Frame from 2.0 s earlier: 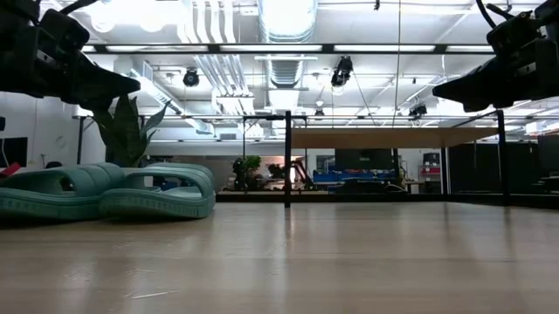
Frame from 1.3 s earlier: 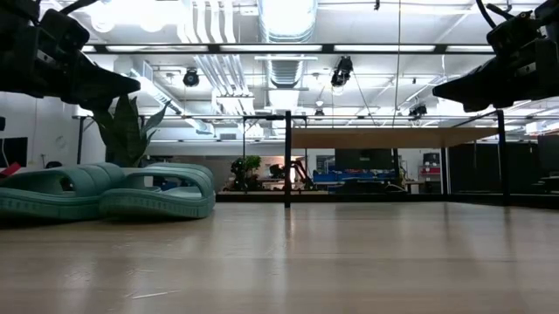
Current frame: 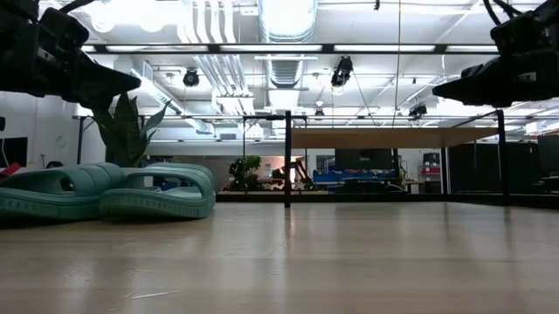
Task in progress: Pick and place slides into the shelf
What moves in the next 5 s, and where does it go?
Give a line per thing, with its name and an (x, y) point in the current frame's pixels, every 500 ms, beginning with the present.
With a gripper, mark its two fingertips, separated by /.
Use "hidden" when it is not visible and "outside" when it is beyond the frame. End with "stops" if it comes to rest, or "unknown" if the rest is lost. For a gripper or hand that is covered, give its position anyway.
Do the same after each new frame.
robot's left gripper: (139, 92)/(139, 92) (141, 85)/(141, 85) (138, 13)/(134, 9) (148, 10)/outside (141, 16)/outside (139, 15)/outside (138, 13)/outside (138, 8)/outside stops
robot's right gripper: (433, 91)/(433, 91) (432, 75)/(432, 75) outside outside outside outside/(519, 16) outside outside outside outside outside

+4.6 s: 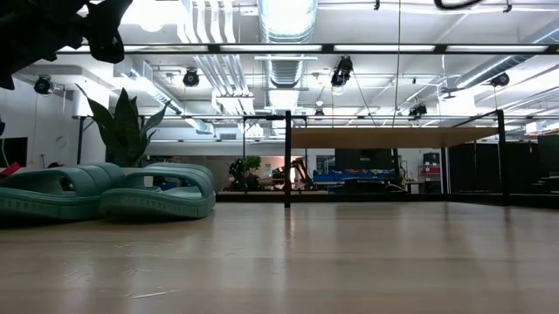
green slide sandal: hidden hidden hidden hidden hidden (501, 43) (416, 22) (361, 11) (301, 4) (300, 3) (307, 3)
robot's left gripper: (138, 8)/outside (138, 8)/outside (138, 9)/outside (138, 9)/outside (138, 9)/outside (138, 8)/outside (141, 9)/outside (180, 8)/outside outside outside outside

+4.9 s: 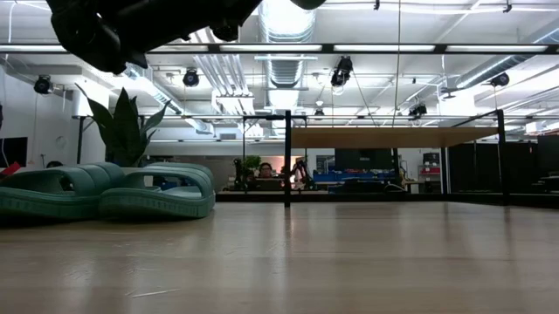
green slide sandal: (308, 3) (302, 3) (295, 3) (289, 3) (278, 4) (243, 6) (221, 8) (208, 9) (204, 9) (212, 13) (246, 16)
robot's left gripper: outside outside outside outside outside (241, 0)/outside outside (201, 14)/(200, 12) (190, 10)/(189, 8) (199, 27)/(198, 24) (208, 38)/(207, 36)

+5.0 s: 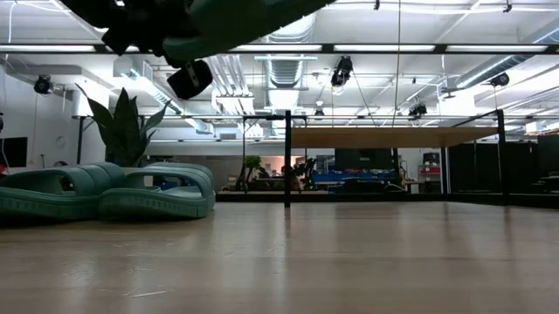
green slide sandal: (246, 16) (225, 12) (228, 14) (230, 16) (225, 16) (223, 10) hidden hidden hidden hidden (368, 33)
robot's left gripper: (208, 38)/(207, 36) (199, 28)/(198, 25) (197, 26)/(196, 23) (203, 40)/(202, 38) (202, 35)/(201, 32) (221, 36)/(209, 18) outside outside (175, 9)/outside (168, 54)/(157, 40) (168, 70)/(157, 57)
robot's right gripper: outside outside outside outside outside outside outside outside outside outside (388, 24)/(391, 23)

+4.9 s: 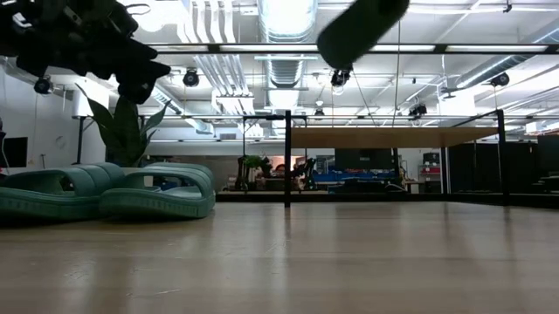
green slide sandal: (364, 26) (381, 61) (395, 82) (409, 94) (418, 94) (418, 88) (390, 46) (308, 9) hidden hidden hidden
robot's left gripper: (167, 69)/(156, 56) (168, 72)/(157, 60) (170, 79)/(159, 67) (171, 81)/(160, 69) (174, 86)/(164, 74) (177, 83)/(167, 71) (178, 80)/(168, 69) stops
robot's right gripper: (384, 13)/(387, 12) (400, 51)/(403, 48) (418, 77)/(420, 74) (437, 89)/(438, 85) (445, 85)/(446, 81) (441, 79)/(443, 76) (416, 26)/(418, 27) outside outside outside outside

